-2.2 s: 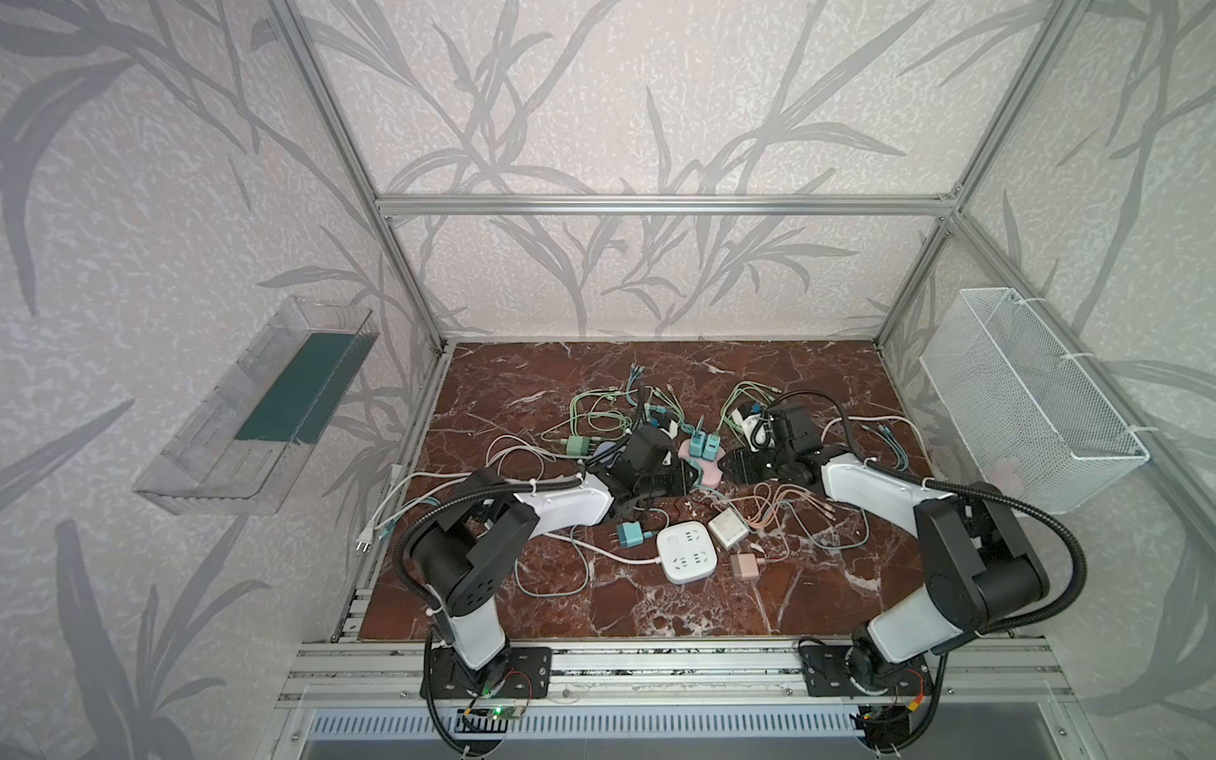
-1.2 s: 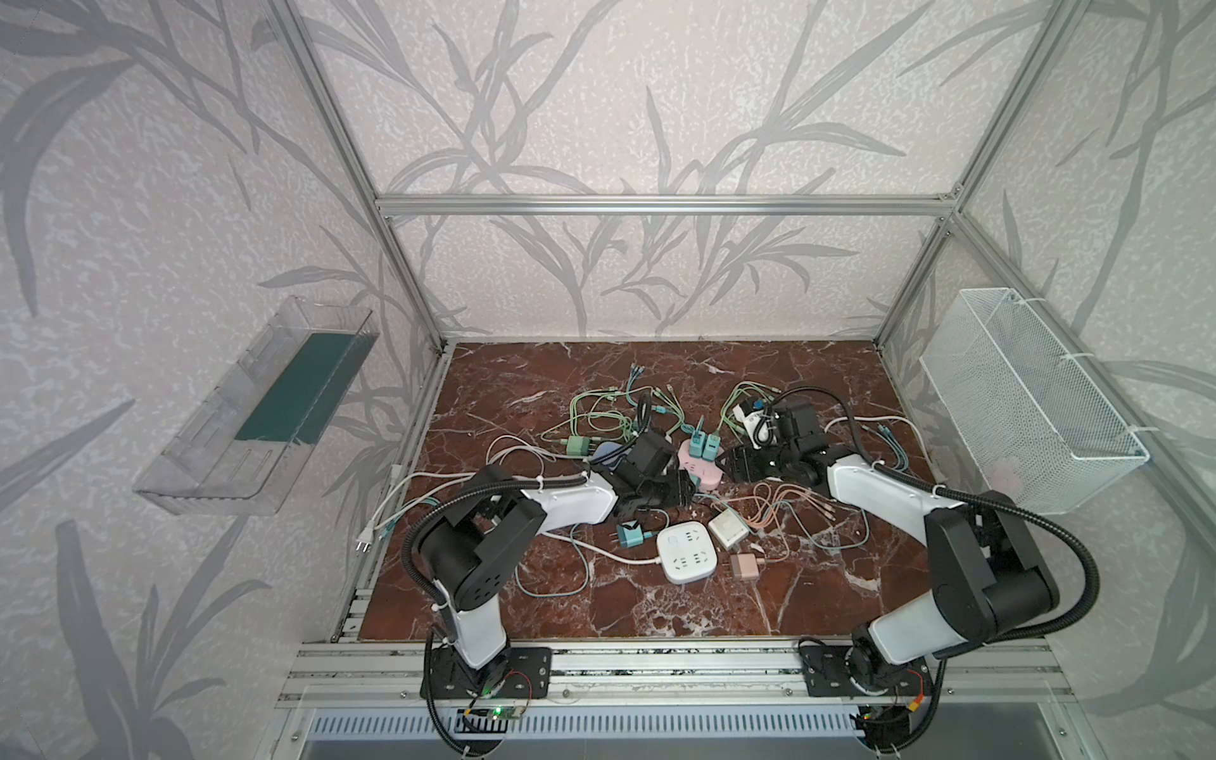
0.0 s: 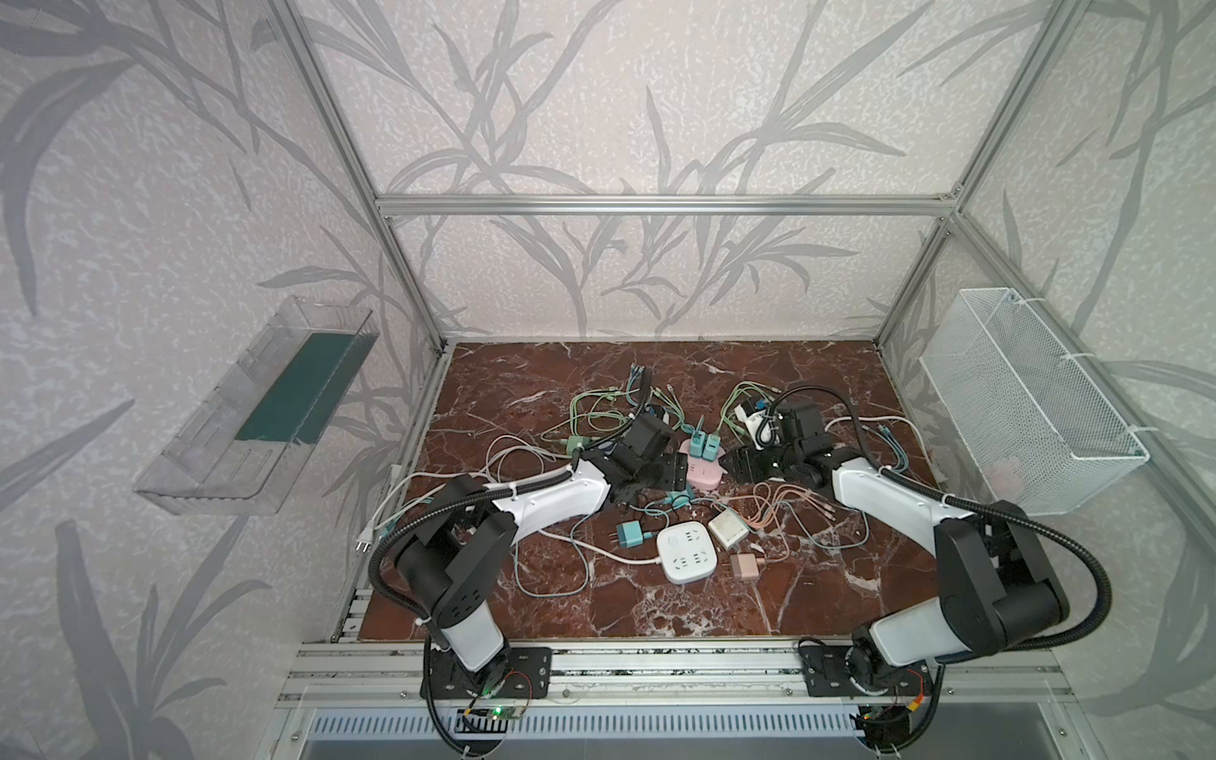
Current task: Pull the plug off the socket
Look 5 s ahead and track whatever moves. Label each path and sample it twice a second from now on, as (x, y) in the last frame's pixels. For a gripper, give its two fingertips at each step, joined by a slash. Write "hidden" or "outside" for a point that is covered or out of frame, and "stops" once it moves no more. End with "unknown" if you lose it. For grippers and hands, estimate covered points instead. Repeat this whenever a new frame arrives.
robot's left gripper: (652, 463)/(687, 468) (659, 437)/(689, 455) (678, 424)/(697, 450) (685, 426)/(700, 453) (690, 427)/(702, 453) (696, 432)/(705, 453) (703, 434)/(711, 447) stops

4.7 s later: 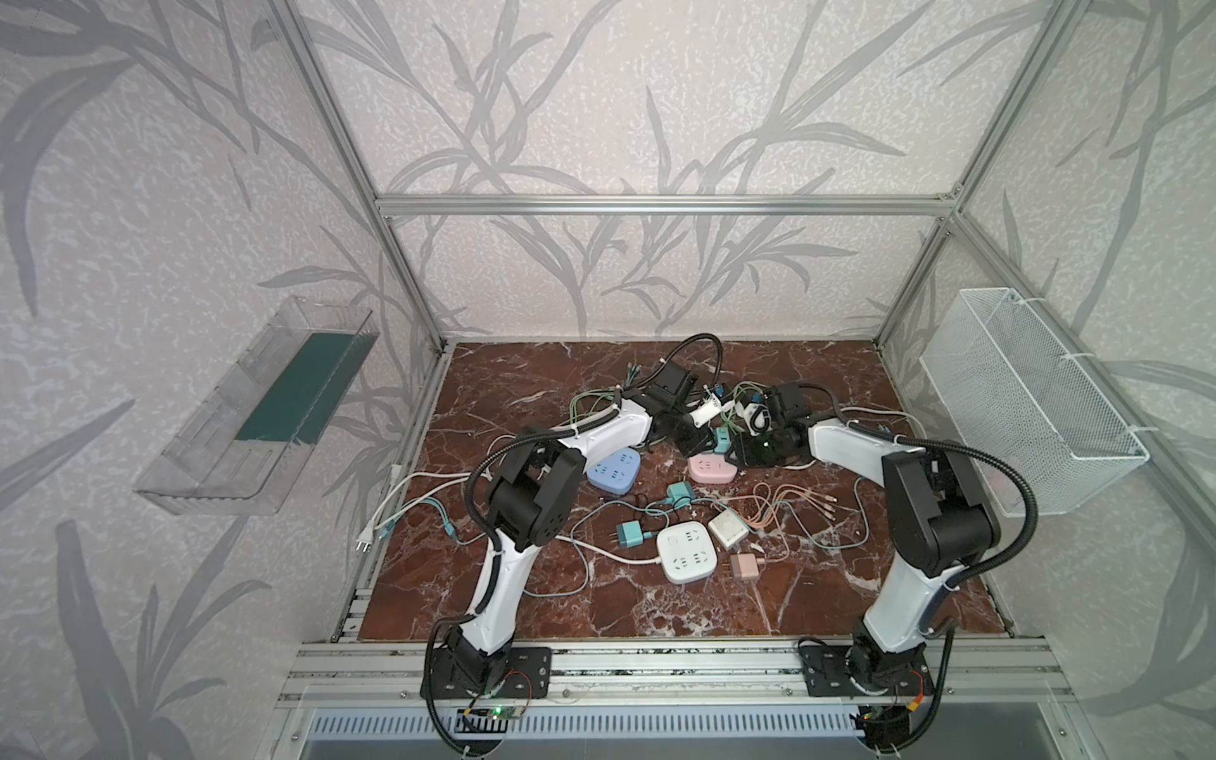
robot's left gripper: (709, 432)/(717, 445) (712, 435)/(720, 448) (713, 435)/(722, 448) (715, 434)/(723, 448) (713, 431)/(721, 443) (712, 430)/(721, 442) (700, 431)/(710, 443) (679, 430)/(691, 440) stops

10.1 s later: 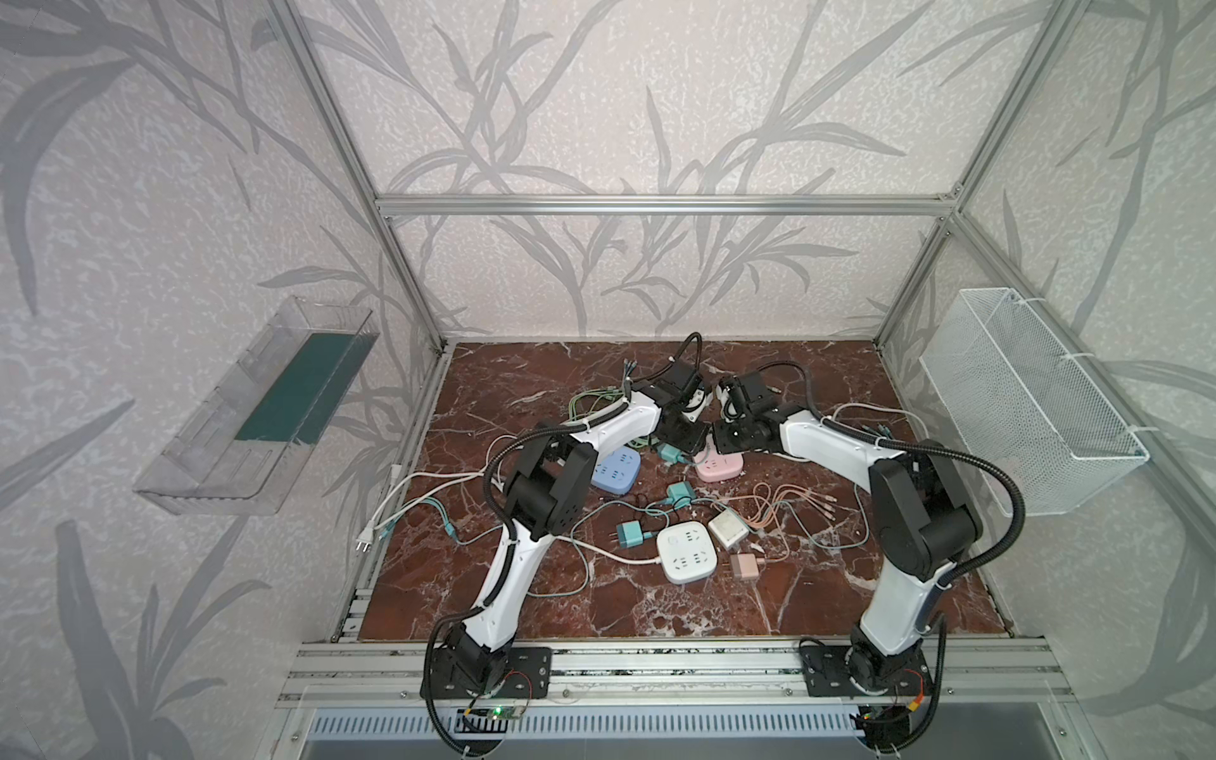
robot's right gripper: (713, 438)/(724, 437) (713, 439)/(724, 437) (713, 440)/(723, 438) (713, 440)/(723, 438) (715, 439)/(726, 437) (717, 439)/(727, 438) (714, 439)/(724, 437) (713, 437)/(724, 435) (714, 426)/(725, 425) (738, 427)/(748, 428) (744, 422)/(752, 425)

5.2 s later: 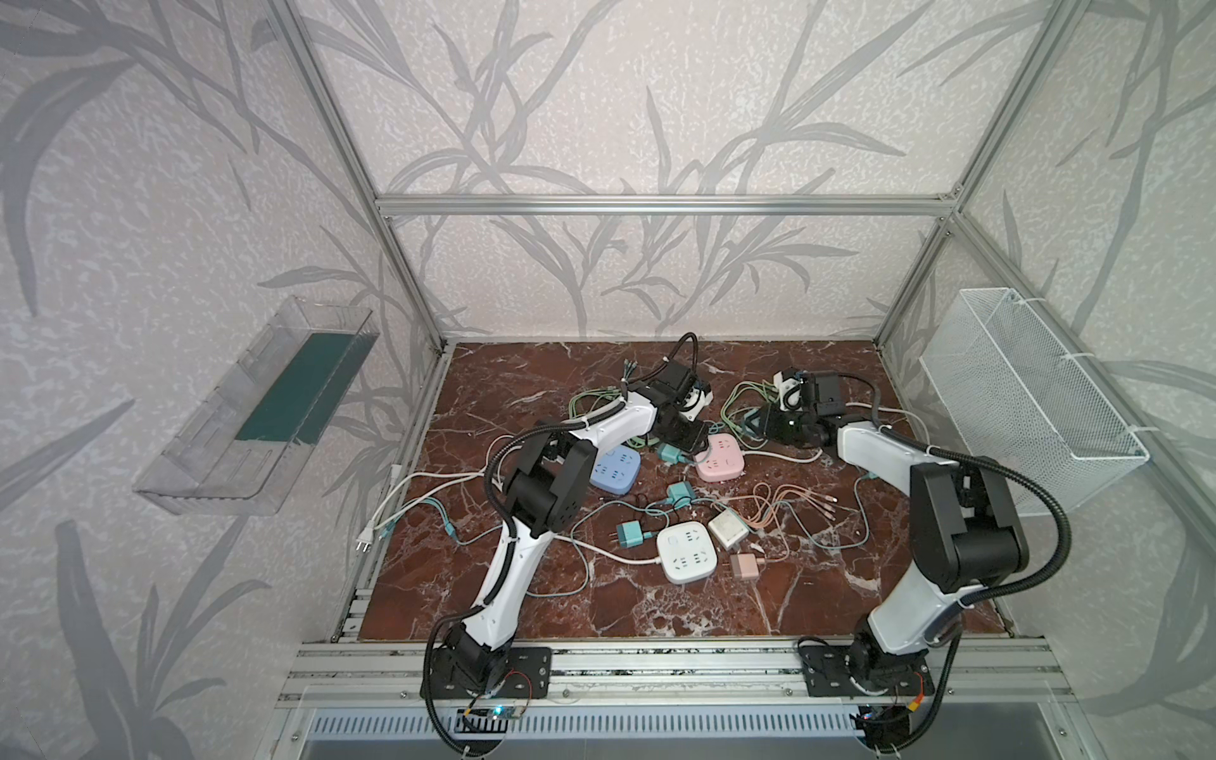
robot's left gripper: (692, 441)/(709, 448) (693, 441)/(709, 448) (693, 440)/(709, 448) (692, 440)/(709, 448) (692, 440)/(709, 448) (692, 443)/(710, 452) (687, 444)/(710, 456) (682, 443)/(708, 458) (679, 438)/(709, 454) (675, 434)/(707, 452) (669, 424)/(704, 444)
robot's right gripper: (745, 421)/(754, 424) (749, 426)/(756, 430) (749, 428)/(755, 433) (750, 432)/(759, 440) (751, 437)/(765, 449) (757, 436)/(774, 449) (767, 421)/(791, 435) (789, 429)/(824, 434) (796, 442)/(835, 441) (783, 445)/(824, 438) (771, 447)/(811, 436)

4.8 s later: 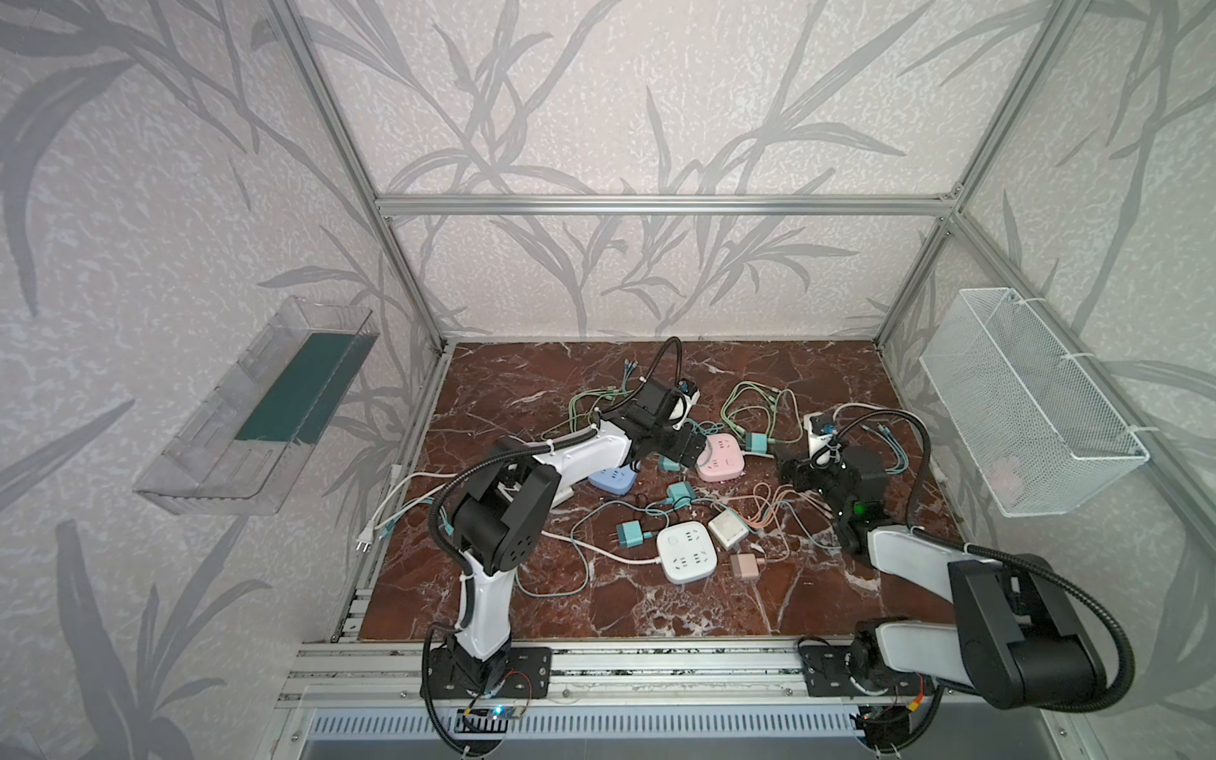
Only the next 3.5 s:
robot's left gripper: (670, 427)/(705, 447) (665, 420)/(701, 441) (656, 415)/(694, 437) (620, 420)/(661, 440) (537, 426)/(584, 431) (489, 433)/(537, 429) (472, 445)/(516, 438) (472, 446)/(518, 438)

